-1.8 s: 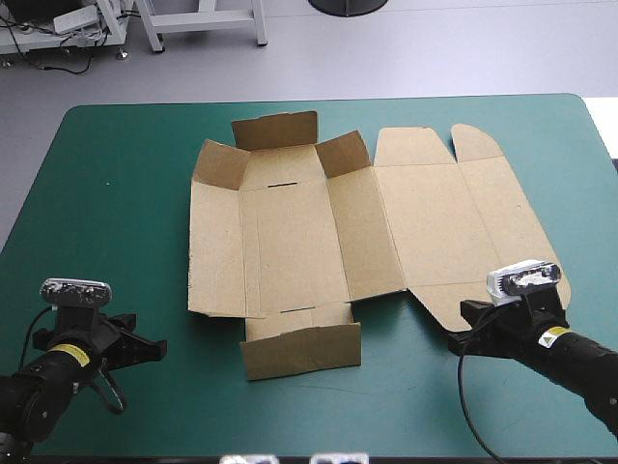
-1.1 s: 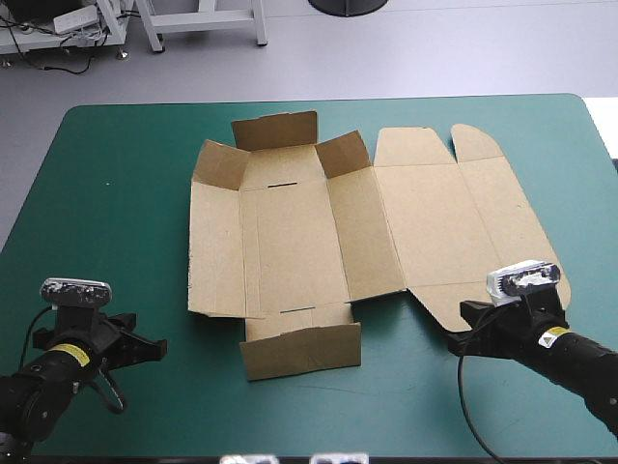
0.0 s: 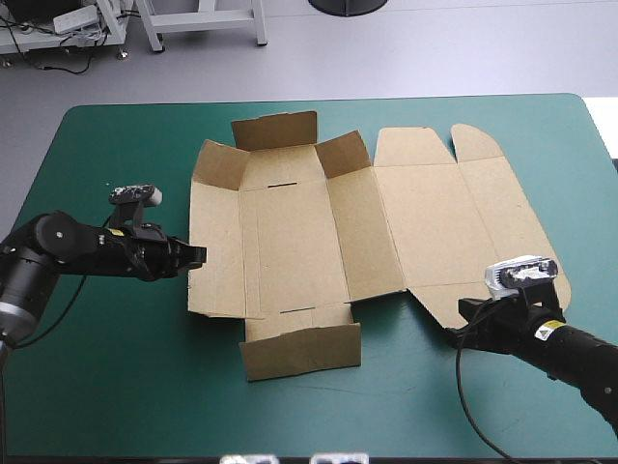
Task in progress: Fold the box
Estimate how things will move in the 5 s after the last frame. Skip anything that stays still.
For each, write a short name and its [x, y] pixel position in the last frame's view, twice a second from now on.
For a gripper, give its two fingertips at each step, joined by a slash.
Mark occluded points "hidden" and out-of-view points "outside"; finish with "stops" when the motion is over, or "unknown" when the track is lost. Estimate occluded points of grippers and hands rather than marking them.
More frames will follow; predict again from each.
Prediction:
brown cardboard box: [365, 236] [365, 236] [365, 236] [365, 236] [365, 236] [365, 237] [340, 253] [314, 270] [309, 286] [314, 302] [320, 317]
left gripper: [195, 249]/[195, 254] [196, 260]/[200, 265] [197, 271]/[205, 275] [198, 281]/[211, 285] [207, 282]/[215, 285] [214, 281]/[219, 284] [184, 256]/[189, 259] [155, 230]/[159, 234] [160, 228]/[163, 232] [184, 240]/[186, 245] [209, 253]/[210, 258]
right gripper: [459, 305]/[462, 301] [458, 309]/[461, 305] [457, 313]/[460, 308] [456, 317]/[459, 312] [455, 318]/[458, 313] [455, 319]/[458, 314] [454, 322]/[458, 318] [454, 326]/[458, 321] [452, 323]/[456, 318] [450, 316]/[453, 311] [447, 309]/[450, 304]

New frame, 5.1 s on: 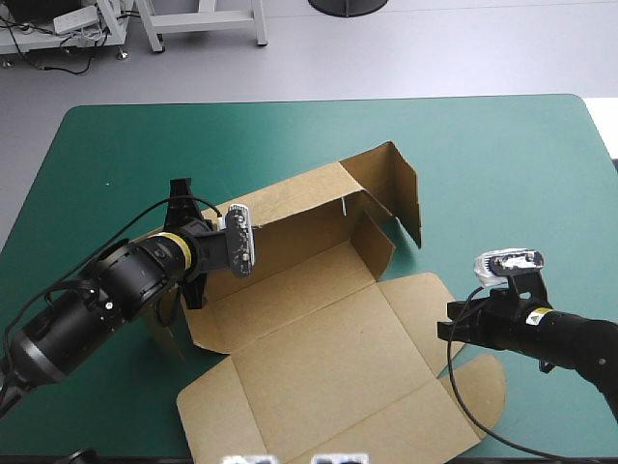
brown cardboard box: [321, 319] [317, 322] [315, 325] [314, 325] [313, 326] [311, 327] [310, 328] stops
left gripper: [212, 254]/[213, 260] [213, 262]/[214, 268] stops
right gripper: [447, 308]/[450, 304] [434, 238]/[437, 233] [418, 177]/[421, 173] [396, 158]/[400, 155] [394, 172]/[398, 169] [393, 186]/[397, 183] [387, 206]/[391, 203] [380, 228]/[383, 223] [370, 241]/[373, 235] [363, 256]/[364, 250] [355, 263]/[356, 258]

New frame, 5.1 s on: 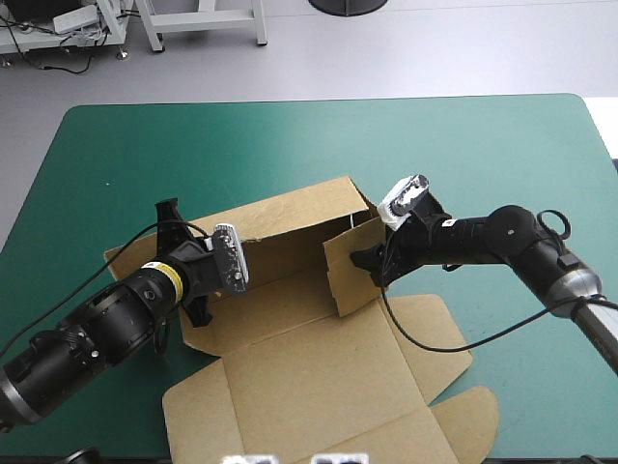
brown cardboard box: [307, 331] [307, 331] [307, 329] [307, 324] [308, 320] [306, 319] [305, 320] [304, 320] [303, 322] [310, 328] [332, 324]
left gripper: [213, 265]/[214, 271] [214, 265]/[215, 270] [217, 261]/[219, 267] [213, 256]/[215, 262] [212, 254]/[214, 260] [210, 254]/[213, 262] [204, 241]/[220, 286] [198, 242]/[220, 299] [175, 245]/[205, 304] [105, 205]/[138, 236] [82, 189]/[99, 200]
right gripper: [351, 259]/[351, 254] [349, 254]/[351, 248] [344, 255]/[353, 248] [337, 242]/[361, 228] [334, 235]/[367, 219] [344, 234]/[360, 224] [346, 233]/[358, 226] [347, 233]/[357, 226] [347, 232]/[358, 225] [365, 229]/[375, 225] [392, 223]/[403, 219]

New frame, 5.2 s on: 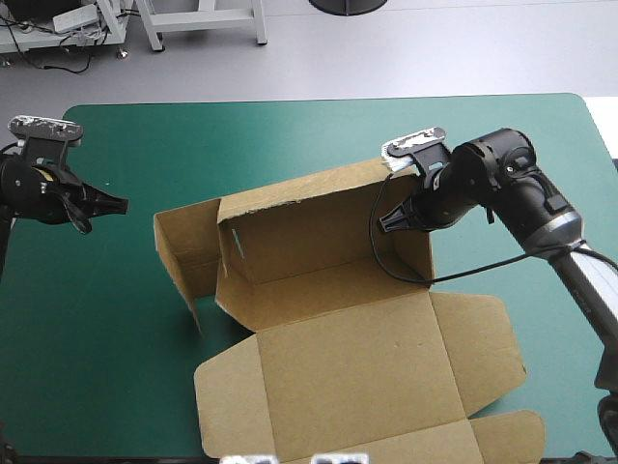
brown cardboard box: [344, 321] [336, 320] [337, 313] [337, 309] [335, 306] [338, 297] [361, 260] [383, 223] [376, 209] stops
left gripper: [82, 188]/[89, 192] [87, 186]/[91, 189] [93, 184]/[97, 188] [99, 185]/[103, 189] [105, 186]/[109, 190] [113, 188]/[117, 192] [129, 189]/[132, 194] [145, 191]/[148, 195] [177, 180]/[177, 185] [198, 165]/[198, 170] [204, 158]/[204, 162]
right gripper: [405, 219]/[415, 216] [391, 222]/[402, 219] [377, 218]/[389, 214] [373, 217]/[384, 213] [370, 217]/[382, 214] [376, 211]/[387, 208] [418, 173]/[429, 171] [461, 136]/[471, 133] [478, 113]/[488, 110] [475, 110]/[485, 106] [465, 115]/[475, 112]

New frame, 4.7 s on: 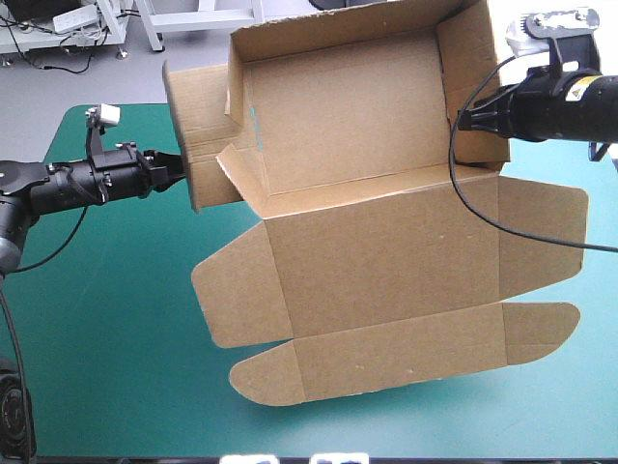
brown cardboard box: [378, 208] [372, 214] [365, 219] [355, 223] [353, 224] [351, 227] [343, 233] [334, 241] [331, 246] [327, 250] [320, 264]
left gripper: [202, 160]/[202, 165] [205, 156]/[205, 160] [209, 153]/[209, 158] [219, 157]/[219, 162] [228, 156]/[228, 161] [231, 155]/[231, 161] [235, 158]/[238, 162] [243, 161]/[248, 162] [237, 166]/[243, 167] [230, 171]/[239, 171] [223, 178]/[233, 179]
right gripper: [474, 111]/[484, 107] [460, 118]/[469, 114] [449, 122]/[458, 118] [435, 127]/[445, 123] [430, 131]/[440, 127] [425, 134]/[435, 130] [415, 139]/[425, 135] [404, 146]/[413, 142] [397, 152]/[407, 149] [391, 158]/[400, 155] [385, 171]/[396, 168]

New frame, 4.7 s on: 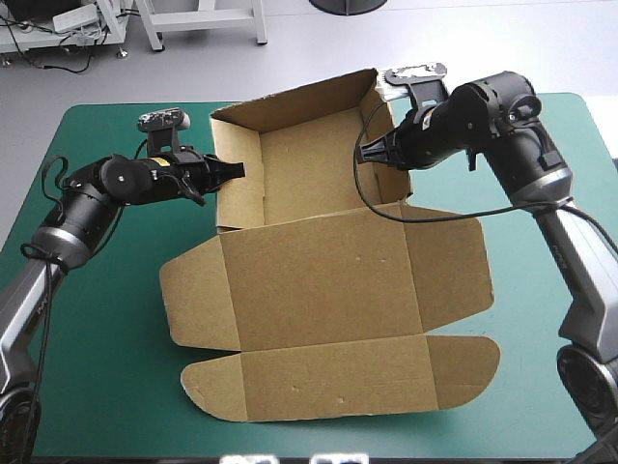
brown cardboard box: [325, 252] [317, 271] [308, 290] [299, 309] [304, 314] [305, 325] [304, 328] [306, 322] [307, 318] stops
left gripper: [227, 173]/[237, 173] [219, 182]/[230, 183] [212, 191]/[224, 192] [205, 200]/[218, 202] [214, 206]/[226, 208] [223, 220]/[235, 222] [222, 225]/[239, 227] [213, 222]/[245, 228] [201, 203]/[238, 208] [180, 195]/[214, 198] [139, 254]/[177, 264]
right gripper: [388, 160]/[398, 158] [384, 178]/[394, 176] [379, 196]/[390, 194] [375, 214]/[386, 212] [379, 220]/[390, 218] [382, 240]/[394, 239] [376, 244]/[391, 242] [365, 237]/[398, 231] [361, 223]/[405, 214] [363, 203]/[410, 194] [363, 203]/[411, 193]

